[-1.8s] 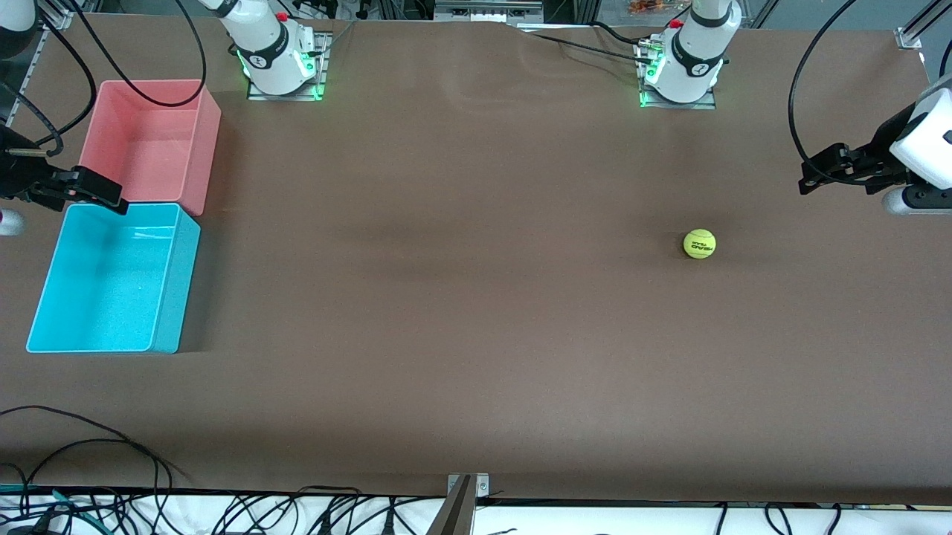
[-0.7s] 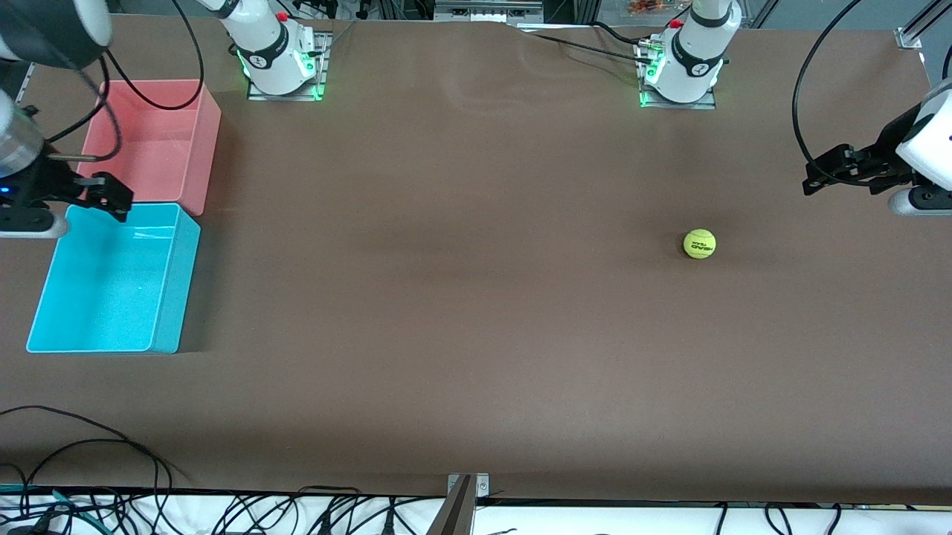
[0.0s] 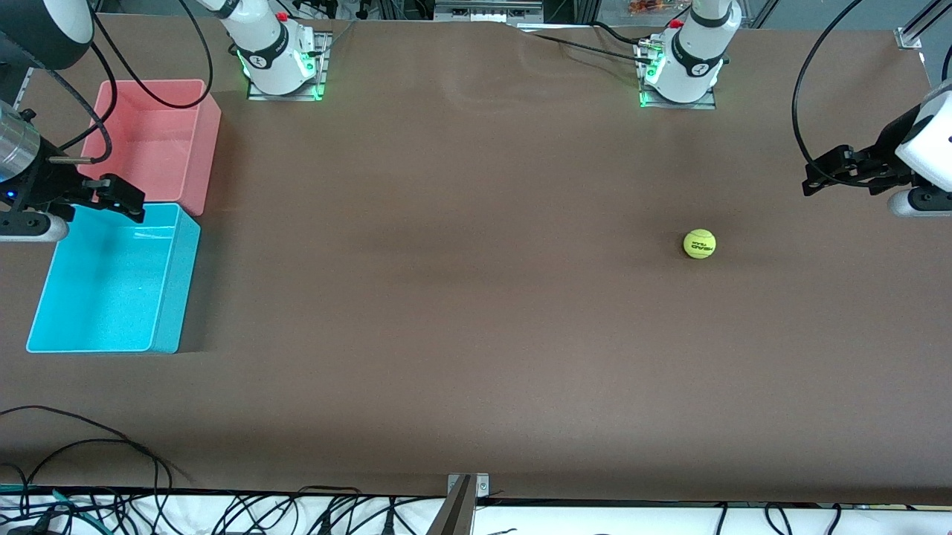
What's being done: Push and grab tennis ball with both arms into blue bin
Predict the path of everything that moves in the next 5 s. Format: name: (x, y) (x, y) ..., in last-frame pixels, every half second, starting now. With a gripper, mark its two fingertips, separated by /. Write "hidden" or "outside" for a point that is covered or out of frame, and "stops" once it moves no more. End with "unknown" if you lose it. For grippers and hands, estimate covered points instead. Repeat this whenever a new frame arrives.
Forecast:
robot's left gripper: (807, 188)/(867, 188) (809, 190)/(868, 189) (811, 191)/(870, 190) (810, 191)/(869, 190) (810, 191)/(869, 190) (810, 192)/(868, 191) (805, 191)/(864, 191) (802, 196)/(861, 197) (787, 201)/(843, 202) (772, 220)/(824, 220) (767, 229)/(817, 228)

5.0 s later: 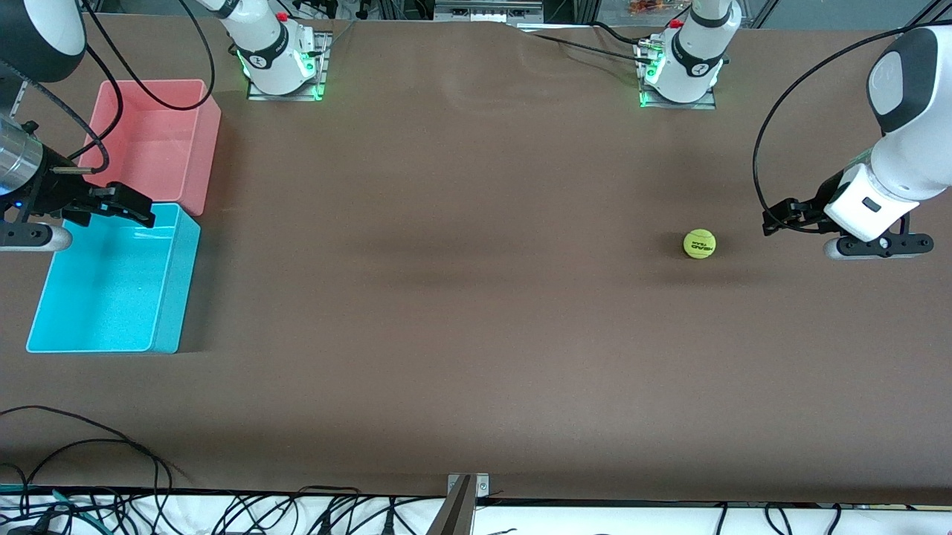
robot's left gripper: (766, 228)/(816, 227) (747, 236)/(792, 234) (731, 237)/(773, 235) (728, 234)/(748, 233) (732, 231)/(732, 231) (738, 240)/(738, 240) (733, 250)/(733, 250) (742, 248)/(742, 248) (736, 242)/(736, 242) (728, 247)/(728, 247) (721, 250)/(721, 250)
robot's right gripper: (90, 221)/(149, 222) (93, 223)/(151, 224) (93, 223)/(152, 224) (94, 223)/(153, 224) (95, 223)/(153, 224) (97, 225)/(155, 226) (99, 226)/(156, 227) (101, 227)/(159, 228) (108, 228)/(164, 229) stops

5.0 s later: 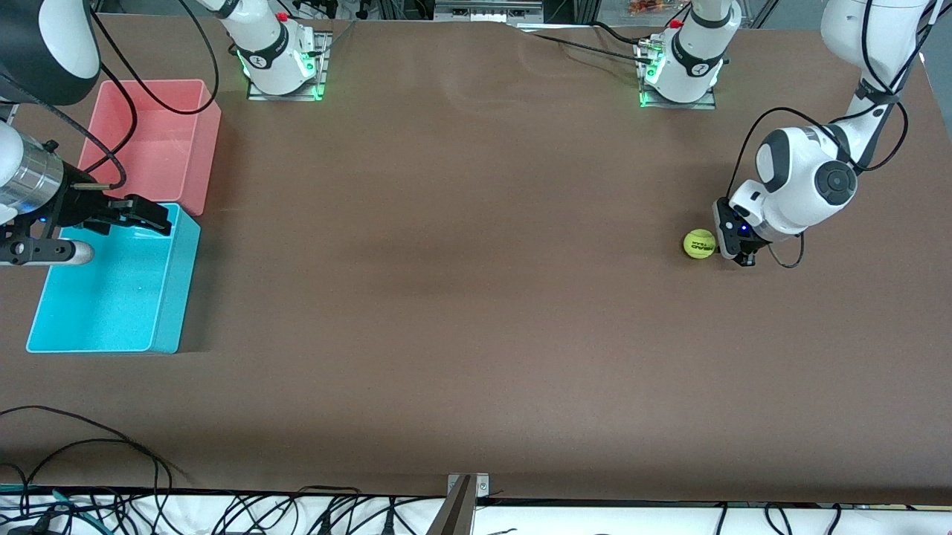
yellow tennis ball: (699, 244) (673, 243) (621, 242) (514, 240) (412, 240) (330, 245) (257, 251) (218, 259) (215, 265) (222, 269) (222, 269)
robot's left gripper: (722, 249)/(722, 250) (715, 250)/(715, 250) (648, 246)/(648, 246) (675, 256)/(675, 256) (709, 260)/(713, 266) (734, 243)/(754, 270) (755, 236)/(786, 270) (784, 235)/(822, 267) (829, 201)/(877, 234) (841, 167)/(901, 192) (832, 148)/(894, 161)
robot's right gripper: (110, 229)/(166, 230) (110, 230)/(166, 230) (115, 232)/(170, 232) (128, 241)/(183, 241) (146, 246)/(199, 244) (177, 245)/(229, 239) (178, 245)/(230, 239) (177, 233)/(230, 226) (121, 181)/(177, 173) (144, 245)/(200, 237) (178, 261)/(232, 240)

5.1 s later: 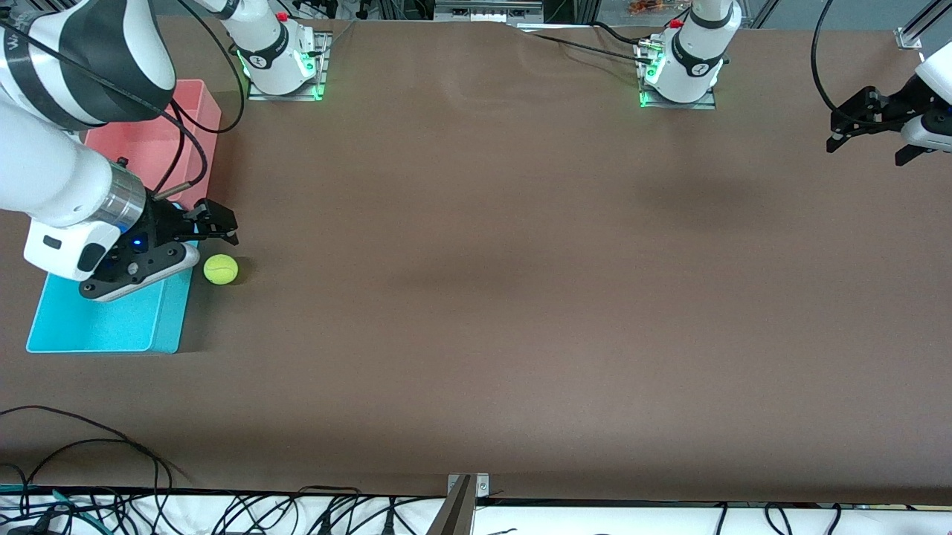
yellow tennis ball: (222, 269) (222, 269) hidden hidden hidden (222, 269) (222, 269) (222, 269) (222, 269) (218, 271) (196, 274)
robot's left gripper: (831, 148)/(893, 160) (810, 157)/(872, 171) (817, 179)/(878, 193) (811, 180)/(872, 195) (808, 182)/(869, 194) (807, 183)/(871, 193) (811, 184)/(875, 193) (815, 185)/(879, 193) stops
robot's right gripper: (178, 263)/(232, 240) (199, 264)/(246, 232) (235, 300)/(261, 257) (243, 307)/(251, 264) (230, 295)/(236, 254) (224, 282)/(231, 243) (213, 291)/(219, 254) (217, 290)/(221, 254) (218, 289)/(221, 255) (219, 286)/(222, 261) (195, 291)/(198, 262)

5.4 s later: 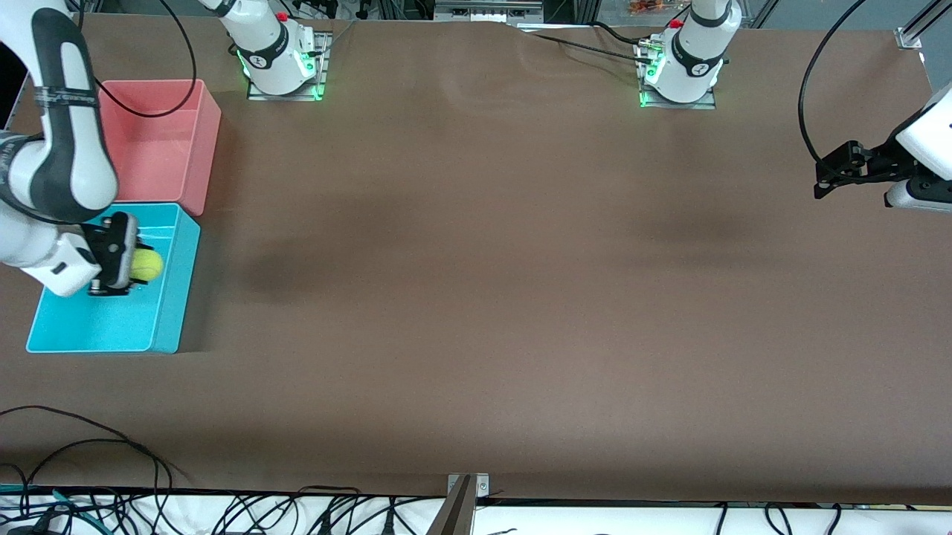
yellow tennis ball: (144, 265) (79, 250) (91, 249) (104, 254) stops
robot's right gripper: (142, 280)/(146, 250) (67, 265)/(78, 236) (87, 262)/(97, 235) (100, 266)/(110, 241) (102, 262)/(112, 237) (108, 264)/(119, 238) (101, 272)/(117, 237) (100, 272)/(116, 237) (90, 276)/(108, 239) (77, 286)/(100, 250) (65, 293)/(97, 259)

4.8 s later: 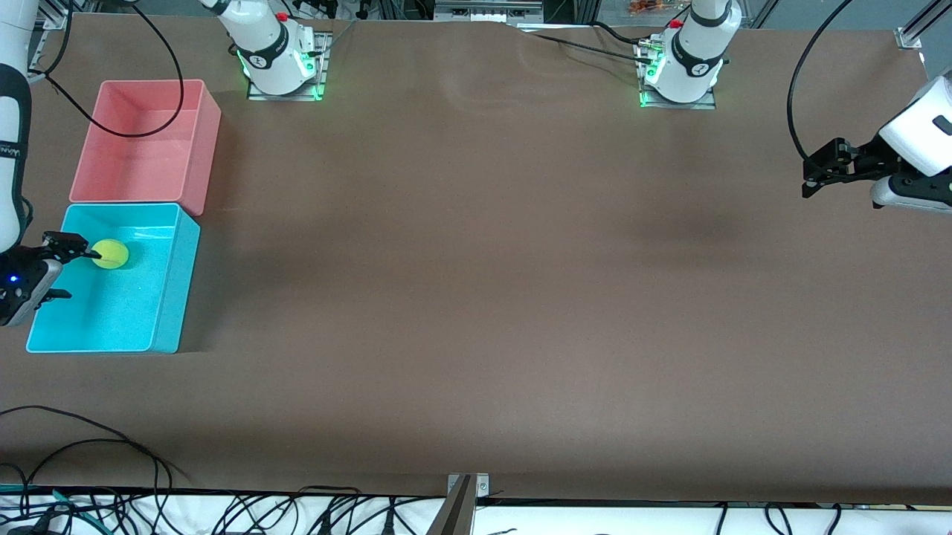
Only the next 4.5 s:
robot's right gripper: (70, 291)/(97, 256) (44, 300)/(85, 271) (36, 304)/(83, 279) (30, 299)/(80, 284) (41, 304)/(94, 301) (47, 298)/(102, 303) (62, 262)/(115, 273) (90, 238)/(140, 251) (92, 222)/(139, 237) (90, 214)/(139, 229)

